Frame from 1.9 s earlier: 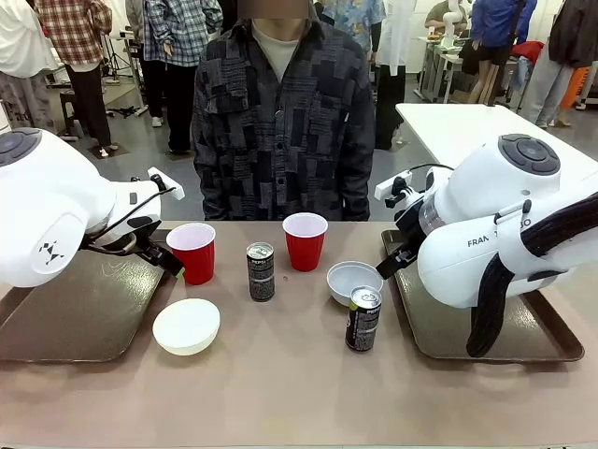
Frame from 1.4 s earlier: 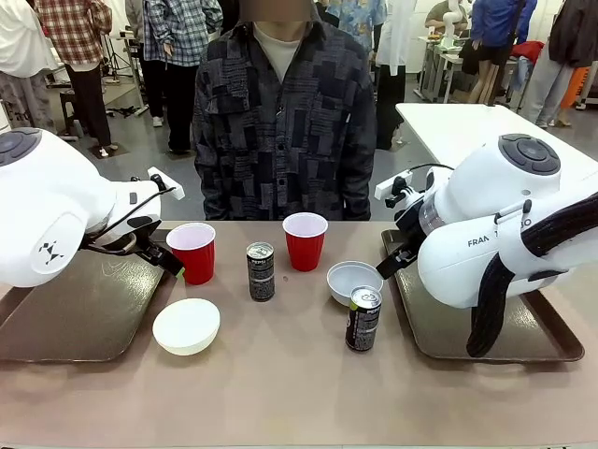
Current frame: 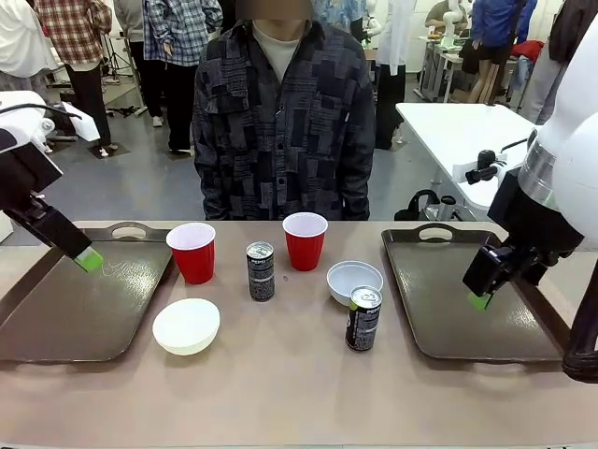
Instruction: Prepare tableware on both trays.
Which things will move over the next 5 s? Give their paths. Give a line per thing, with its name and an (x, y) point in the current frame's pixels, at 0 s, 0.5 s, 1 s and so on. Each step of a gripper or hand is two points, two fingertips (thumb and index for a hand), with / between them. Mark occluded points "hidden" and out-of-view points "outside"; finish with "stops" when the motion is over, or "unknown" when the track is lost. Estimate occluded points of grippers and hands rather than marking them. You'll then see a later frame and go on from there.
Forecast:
red plastic cup: (305, 241) (305, 241) (305, 241) (305, 241) (305, 241) (305, 241) (305, 241) (305, 241) (304, 235) (289, 163) (311, 135)
hand on the right: outside outside outside outside outside (339, 222)/(348, 230) (327, 226)/(339, 235) (306, 232)/(325, 244) (294, 230)/(316, 244) (272, 176)/(287, 186) (292, 148)/(310, 158)
robot's left gripper: (95, 264)/(62, 241) (96, 259)/(74, 249) (11, 181)/(25, 217) outside outside outside outside outside (34, 204)/(9, 220) (128, 235)/(94, 228) (163, 291)/(127, 269)
robot's right gripper: (527, 282)/(477, 303) (529, 283)/(488, 296) outside outside outside stops

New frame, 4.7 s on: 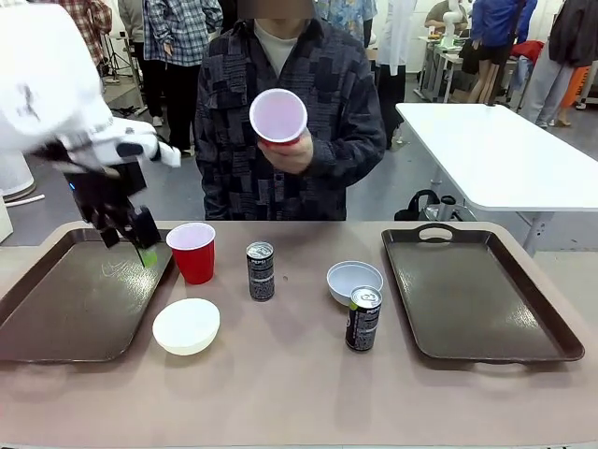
red plastic cup: (278, 119) (332, 145) (386, 172) (461, 224) (470, 238) stops
white bowl: (186, 326) (186, 326) (186, 326) (186, 326) (186, 326) (186, 326) (197, 327) (201, 321) (185, 287) (162, 266) (117, 264)
hand on the left: outside outside outside outside outside outside outside outside outside (228, 198)/(225, 208) (261, 232)/(237, 248)
hand on the right: (260, 142)/(269, 149) (314, 152)/(337, 164) (368, 161)/(406, 179) (433, 219)/(476, 217) (439, 219)/(469, 209) outside outside outside outside outside outside
robot's left gripper: (148, 261)/(115, 245) (158, 293)/(121, 275) (158, 298)/(119, 281) (168, 319)/(119, 314) (180, 324)/(134, 320) (186, 330)/(163, 329) (176, 331)/(173, 331) (176, 322)/(174, 322) (160, 292)/(158, 292) (138, 265)/(136, 265) (93, 269)/(91, 270)

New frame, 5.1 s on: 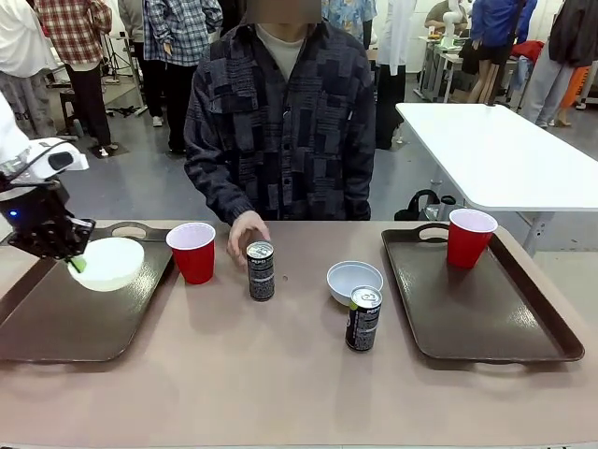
black soda can: (261, 271) (261, 271) (262, 263) (209, 216) (163, 197) (128, 220) (98, 240) (95, 247) stops
white bowl: (107, 264) (74, 268) (75, 268) (88, 276) (86, 284) (62, 294) (44, 301) (54, 300) (75, 299) (100, 301) (104, 309)
hand on the left: (269, 240)/(240, 258) (278, 266)/(258, 273) (279, 255)/(261, 264) (229, 209)/(205, 212) (182, 191)/(156, 191) (142, 216)/(115, 216) (109, 234)/(80, 235) (101, 228)/(71, 232) outside outside outside
robot's left gripper: (82, 270)/(80, 270) (48, 275)/(46, 275) (48, 275)/(45, 275) (61, 280)/(59, 281) (76, 291)/(74, 291) (18, 305)/(16, 305) (12, 305)/(9, 305) (19, 305)/(17, 305) (51, 301)/(49, 302) (74, 307)/(72, 307) (83, 314)/(77, 315)

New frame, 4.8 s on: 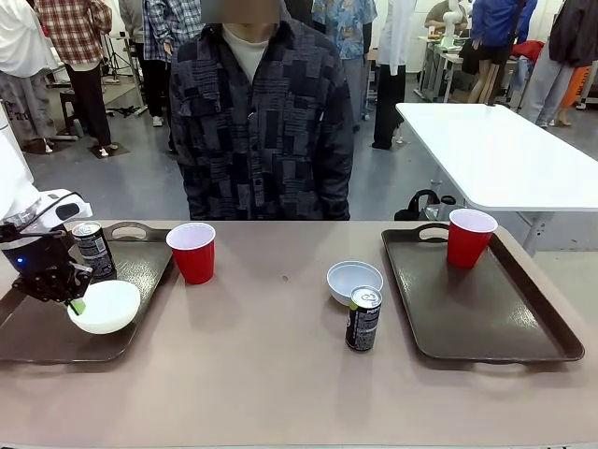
black soda can: (363, 319) (363, 319) (363, 319) (363, 319) (363, 319) (363, 319) (363, 319) (363, 319) (363, 319) (361, 317) (327, 244)
hand on the right: outside outside outside outside (334, 195)/(331, 210) (326, 206)/(325, 217) (313, 223)/(315, 229) (310, 244)/(321, 250) (346, 283)/(388, 301) (344, 297)/(380, 307) (321, 230)/(333, 239)
robot's left gripper: (80, 312)/(77, 312) (97, 313)/(58, 315) (83, 302)/(45, 300) (67, 289)/(13, 286) (68, 289)/(15, 286) (59, 244)/(19, 256) outside outside outside stops
robot's right gripper: outside outside outside outside outside outside outside (527, 244)/(475, 234) (489, 250)/(439, 242) (587, 279)/(535, 274) (571, 291)/(520, 287)

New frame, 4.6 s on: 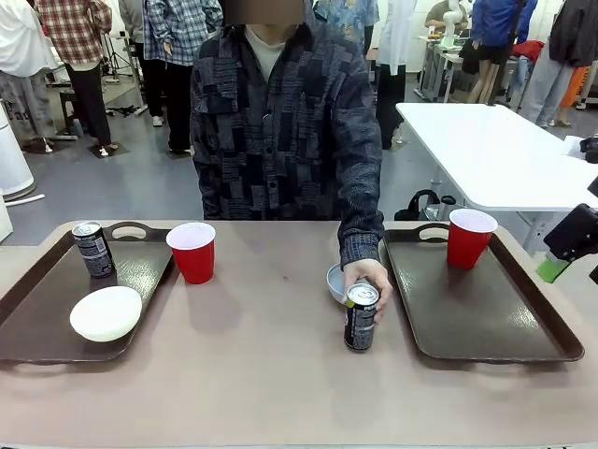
black soda can: (361, 317) (319, 226) (277, 134) (272, 103) (352, 178) (419, 238) (425, 250) stops
hand on the right: (344, 299)/(378, 308) (315, 212)/(322, 222) (286, 126)/(265, 135) (279, 84)/(251, 104) (335, 163)/(353, 166) (406, 233)/(430, 227) (395, 226)/(414, 226) (369, 194)/(377, 204) outside outside outside
robot's right gripper: (594, 283)/(542, 277) (568, 291)/(517, 288) (532, 270)/(480, 268) (458, 266)/(410, 268) (454, 260)/(407, 261) (539, 288)/(481, 288) (534, 295)/(477, 295) (532, 294)/(475, 294) (470, 279)/(418, 276) (411, 259)/(366, 255) (409, 257)/(364, 252)

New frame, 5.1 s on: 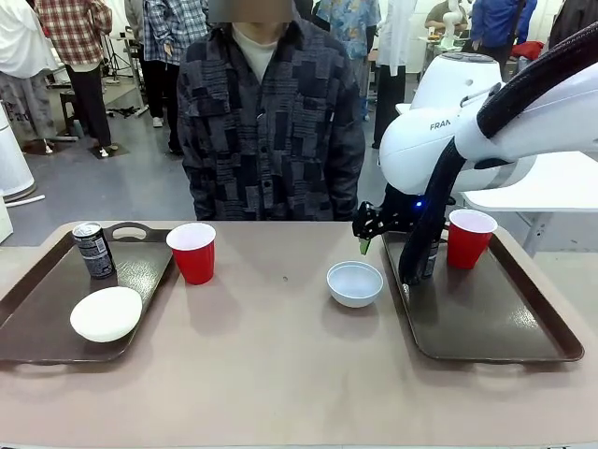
red plastic cup: (192, 253) (192, 253) (192, 253) (195, 235) (200, 205) (196, 186) (179, 184) (163, 182) (142, 215) (138, 237) (137, 238)
light blue bowl: (355, 283) (355, 283) (355, 283) (354, 283) (352, 282) (365, 277) (403, 267) (441, 257) (459, 265) (465, 289) (466, 302)
hand on the left: outside outside (208, 204)/(174, 221) (212, 197)/(179, 219) (218, 186)/(187, 217) (215, 178)/(184, 211) (200, 175)/(162, 202) (185, 172)/(140, 192) (167, 210)/(117, 217) (147, 219)/(116, 224) outside
robot's right gripper: (408, 257)/(363, 253) (398, 275)/(356, 273) (381, 286)/(355, 286) (377, 288)/(360, 288) (368, 282)/(367, 282) (385, 275)/(382, 275) (439, 258)/(437, 258) (482, 259)/(479, 259) (479, 266)/(477, 265) (490, 292)/(488, 292) (494, 303)/(483, 304)

